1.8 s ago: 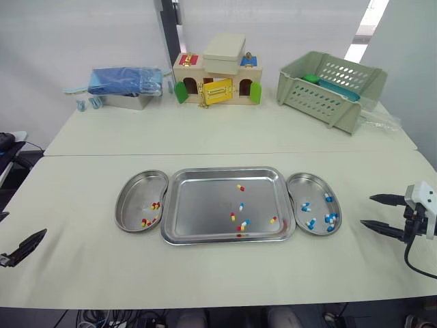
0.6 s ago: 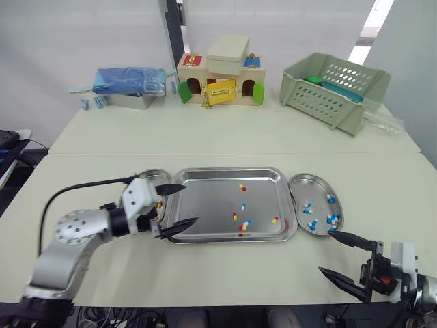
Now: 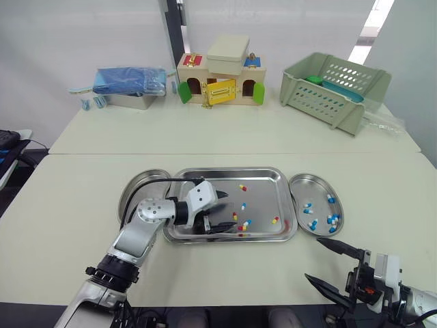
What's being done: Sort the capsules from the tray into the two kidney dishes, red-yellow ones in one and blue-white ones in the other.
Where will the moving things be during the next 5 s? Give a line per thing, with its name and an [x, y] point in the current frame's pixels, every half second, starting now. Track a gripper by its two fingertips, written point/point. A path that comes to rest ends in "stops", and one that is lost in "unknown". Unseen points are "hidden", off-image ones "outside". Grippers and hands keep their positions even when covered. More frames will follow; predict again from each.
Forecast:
red-yellow capsule: [235, 216] [235, 216] [235, 215] [234, 210] [213, 201] [154, 203] [131, 207] [135, 222] stops
left gripper: [229, 195]/[237, 223] [232, 197]/[240, 224] [234, 201]/[240, 221] [235, 206]/[238, 212] [214, 197]/[217, 203] [151, 197]/[157, 202] [125, 197]/[135, 202] [121, 192]/[145, 207] [68, 207]/[99, 221] [13, 230]/[49, 243] [27, 229]/[60, 245]
right gripper: [316, 238]/[305, 274] [316, 239]/[303, 273] [318, 240]/[305, 274] [317, 242]/[304, 275] [311, 242]/[301, 279] [299, 238]/[296, 279] [296, 235]/[294, 275] [297, 236]/[293, 276] [331, 222]/[325, 255] [368, 202]/[357, 227] [365, 205]/[355, 231]

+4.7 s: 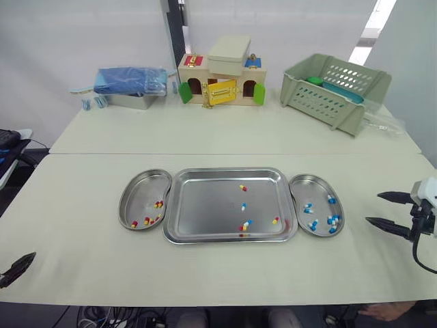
red-yellow capsule: [242, 228] [242, 228] [242, 228] [242, 228] [242, 228] [242, 228] [243, 228] [243, 227] [243, 225] [221, 213] [162, 202]
left gripper: [0, 239]/[36, 252] [45, 223]/[75, 240] [89, 206]/[114, 227] [145, 193]/[163, 220] [218, 201]/[224, 226] [238, 210]/[239, 227] [241, 213]/[243, 230] [241, 216]/[244, 229] [243, 222]/[244, 226] [221, 210]/[221, 215] [162, 200]/[164, 204]
right gripper: [377, 195]/[365, 218] [358, 212]/[348, 240] [338, 229]/[332, 262] [318, 242]/[313, 279] [302, 236]/[293, 272] [300, 232]/[288, 266] [300, 234]/[287, 268] [300, 237]/[286, 271] [301, 239]/[287, 272] [299, 243]/[288, 281] [291, 241]/[285, 282]

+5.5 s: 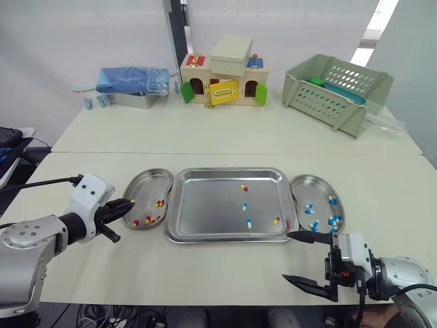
red-yellow capsule: [131, 201] [128, 220] [128, 223] stops
blue-white capsule: [248, 223] [248, 223] [248, 223] [248, 223] [248, 223] [248, 223] [248, 223] hidden hidden hidden [242, 216]
left gripper: [131, 199]/[135, 203] [121, 195]/[142, 209] [107, 185]/[134, 202] [33, 202]/[68, 216] [14, 209]/[51, 224] [112, 218]/[137, 246] [154, 248]/[176, 285] [163, 249]/[185, 288] [163, 245]/[186, 283] [162, 244]/[185, 282] [161, 242]/[184, 279]
right gripper: [286, 234]/[282, 275] [288, 231]/[283, 270] [304, 219]/[298, 256] [363, 214]/[353, 239] [386, 205]/[374, 225] [378, 208]/[369, 228] [334, 200]/[327, 228] [285, 205]/[279, 228] [245, 211]/[242, 228] [244, 213]/[244, 228] [243, 213]/[244, 222]

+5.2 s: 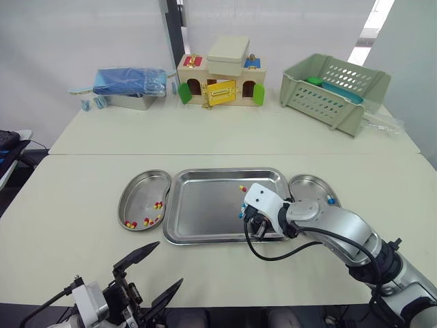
blue-white capsule: [242, 216] [240, 211] hidden hidden hidden [281, 208] [329, 207] [327, 221] stops
blue-white capsule: [244, 206] [244, 206] hidden hidden hidden [254, 197] stops
left gripper: [160, 241]/[183, 277] [160, 241]/[184, 277] [160, 240]/[183, 276] [159, 240]/[183, 275] [161, 240]/[184, 276] [173, 243]/[193, 283] [189, 251]/[203, 296] [188, 249]/[203, 293] [184, 244]/[203, 287] [172, 240]/[195, 278] [58, 220]/[88, 242]
right gripper: [243, 213]/[244, 219] [241, 210]/[241, 215] [240, 209]/[240, 214] [238, 208]/[239, 212] [244, 207]/[245, 212] [283, 208]/[283, 212] [331, 203]/[331, 208] [334, 203]/[326, 215] [342, 195]/[327, 218] [353, 188]/[337, 210] [375, 194]/[362, 215]

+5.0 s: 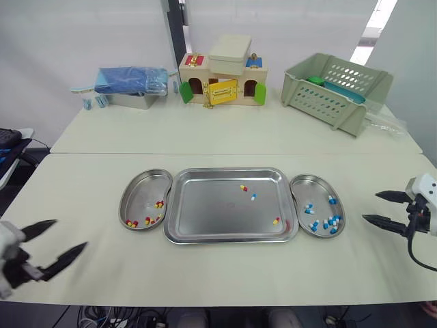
left gripper: [58, 220]/[88, 242] [20, 208]/[54, 227] [57, 202]/[84, 223] [151, 175]/[164, 202] [213, 170]/[218, 199] [239, 169]/[240, 198] [247, 171]/[246, 198] [247, 177]/[245, 201] [244, 183]/[243, 200] [242, 183]/[244, 194] [238, 175]/[245, 189]
right gripper: [375, 194]/[362, 215] [380, 206]/[368, 225] [370, 221]/[363, 247] [334, 239]/[324, 271] [316, 243]/[301, 276] [314, 241]/[295, 272] [315, 243]/[295, 273] [315, 245]/[294, 275] [313, 241]/[292, 270] [312, 240]/[290, 268] [314, 246]/[292, 274]

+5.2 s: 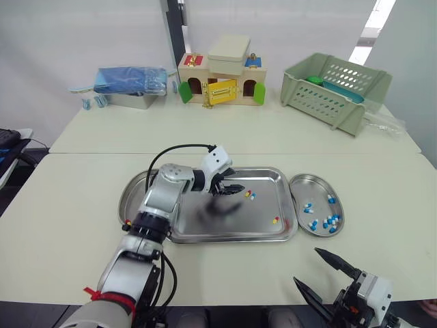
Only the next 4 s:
red-yellow capsule: [248, 193] [248, 193] [247, 192] [247, 190] [246, 189] [232, 183] [182, 178] [148, 185] [137, 206]
left gripper: [236, 172]/[245, 187] [234, 173]/[247, 185] [237, 178]/[249, 191] [240, 182]/[250, 192] [243, 183]/[248, 189] [231, 181]/[234, 184] [181, 175]/[184, 178] [146, 183]/[150, 184] [132, 184]/[156, 189]
right gripper: [314, 248]/[293, 276] [314, 248]/[293, 277] [312, 247]/[291, 275] [310, 246]/[289, 274] [308, 244]/[287, 272] [302, 245]/[284, 277] [292, 243]/[282, 282] [290, 241]/[284, 281] [289, 241]/[283, 281]

